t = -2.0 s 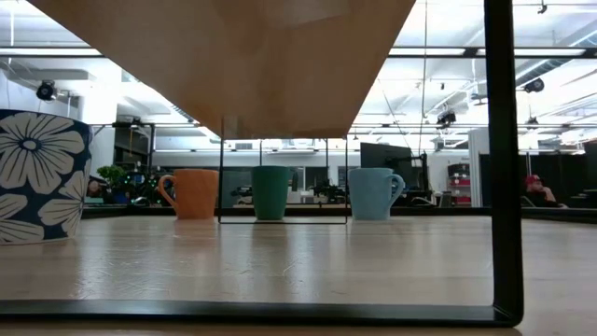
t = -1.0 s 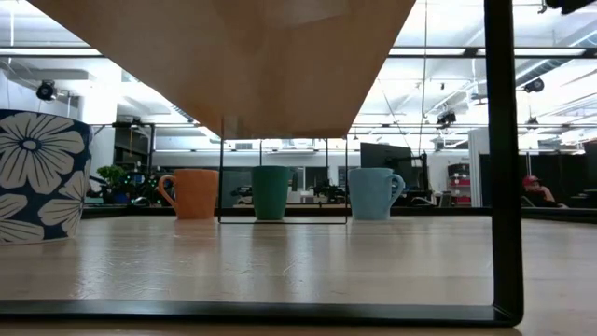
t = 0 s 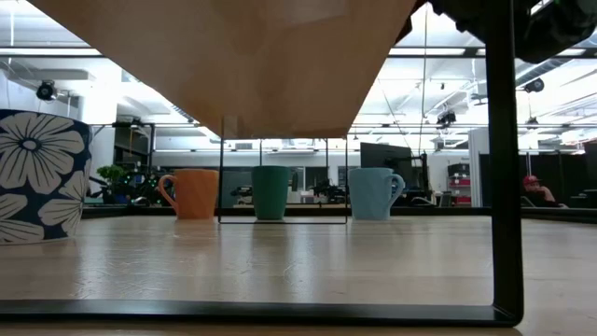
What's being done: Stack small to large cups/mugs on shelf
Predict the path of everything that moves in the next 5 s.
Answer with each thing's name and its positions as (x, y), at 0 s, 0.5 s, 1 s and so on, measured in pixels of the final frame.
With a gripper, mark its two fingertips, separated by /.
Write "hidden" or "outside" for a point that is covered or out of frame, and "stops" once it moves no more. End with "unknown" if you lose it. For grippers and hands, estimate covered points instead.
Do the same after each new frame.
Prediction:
wooden shelf with black metal legs: (258, 103) (258, 103) (258, 103) (258, 103) (258, 103) (258, 103) (258, 103) (259, 103) (285, 102) stops
robot's right gripper: outside outside (325, 18)/(324, 18) (321, 33)/(320, 34) (317, 40)/(316, 41) (315, 46)/(314, 46) (316, 46)/(314, 47) (325, 35)/(315, 48) (333, 50)/(326, 60) (336, 66)/(330, 76) (335, 66)/(330, 74)

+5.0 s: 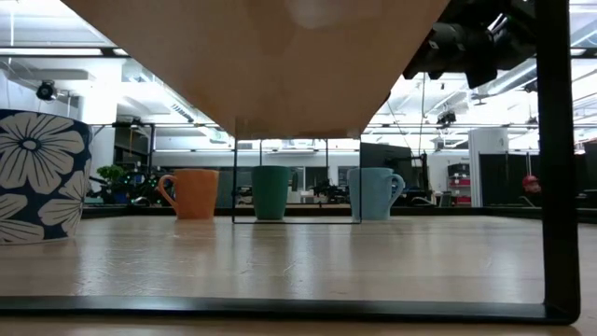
robot's left gripper: outside outside outside outside outside outside outside outside outside outside (119, 25)/(119, 24)
robot's right gripper: (335, 66)/(330, 74) (324, 66)/(320, 74) (325, 67)/(321, 75) (328, 63)/(320, 77) (347, 67)/(339, 80) (346, 82)/(342, 91) (352, 95)/(349, 102) (371, 77)/(368, 83) (404, 110)/(406, 112) (403, 139)/(407, 140) (405, 151)/(409, 153)

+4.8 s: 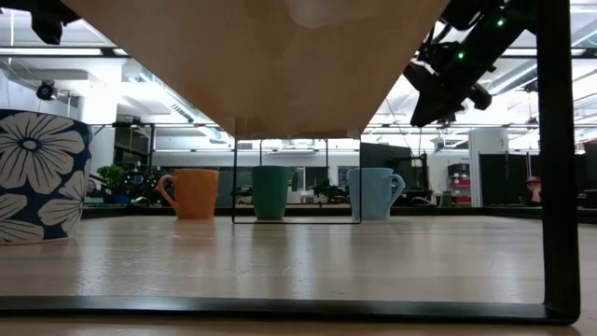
robot's left gripper: (117, 13)/(117, 13) (113, 56)/(113, 56) (129, 94)/(129, 94) (127, 110)/(127, 110) (148, 128)/(148, 127) (156, 155)/(157, 155) (156, 165)/(156, 165) (154, 169)/(154, 169) (158, 171)/(158, 171) (161, 178)/(161, 177) (158, 177)/(158, 177)
robot's right gripper: (405, 151)/(409, 152) (405, 151)/(409, 152) (393, 141)/(397, 143) (378, 132)/(381, 135) stops

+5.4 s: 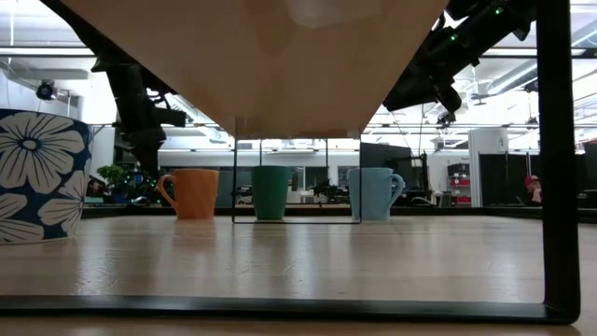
robot's left gripper: (156, 176)/(156, 176) (155, 177)/(155, 177) (163, 177)/(163, 177) (160, 176)/(160, 176) (145, 156)/(146, 156) (147, 161)/(149, 162) (156, 175)/(158, 176) (167, 173)/(170, 174) (169, 175)/(172, 176) (163, 174)/(162, 175) (165, 162)/(163, 164)

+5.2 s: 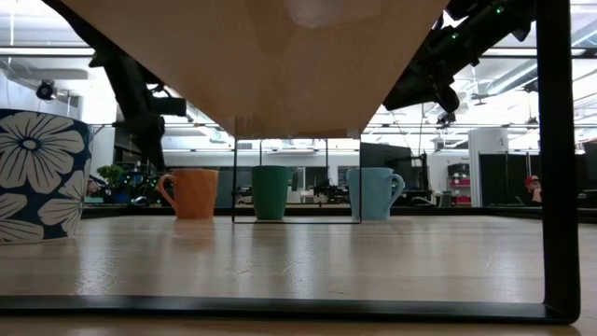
orange mug: (193, 193) (193, 193) (193, 193) (193, 193) (194, 193) (195, 192) (195, 186) (192, 158) (180, 118) (172, 91) hidden
robot's left gripper: (164, 167)/(163, 168) (167, 174)/(167, 175) (173, 172)/(173, 173) (169, 180)/(169, 181) (170, 180)/(171, 181) (170, 180)/(170, 181) (168, 178)/(168, 179) (170, 144)/(170, 144) (150, 108)/(150, 107) (144, 73)/(145, 72) (144, 48)/(144, 47)

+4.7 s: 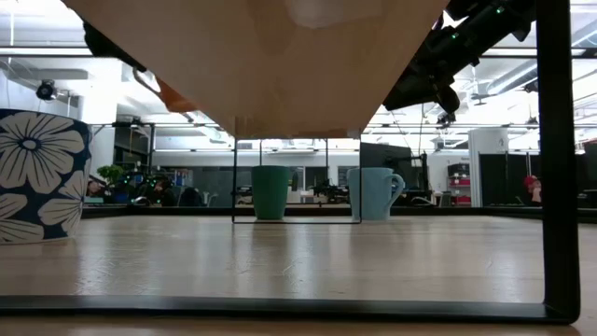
robot's left gripper: (142, 67)/(142, 66) (143, 34)/(142, 31) (141, 4)/(140, 0) outside outside (211, 24)/(210, 21) (212, 26)/(210, 21) (213, 28)/(208, 17) (175, 23)/(166, 10) (162, 1)/outside (148, 24)/(154, 20)
robot's right gripper: (377, 131)/(379, 134) (379, 134)/(382, 137) (383, 138)/(385, 141) (384, 141)/(387, 143) (390, 146)/(392, 149) (392, 148)/(394, 151) (392, 147)/(393, 150) (391, 146)/(393, 149) (390, 145)/(392, 148) (374, 116)/(376, 118) (398, 158)/(402, 160)

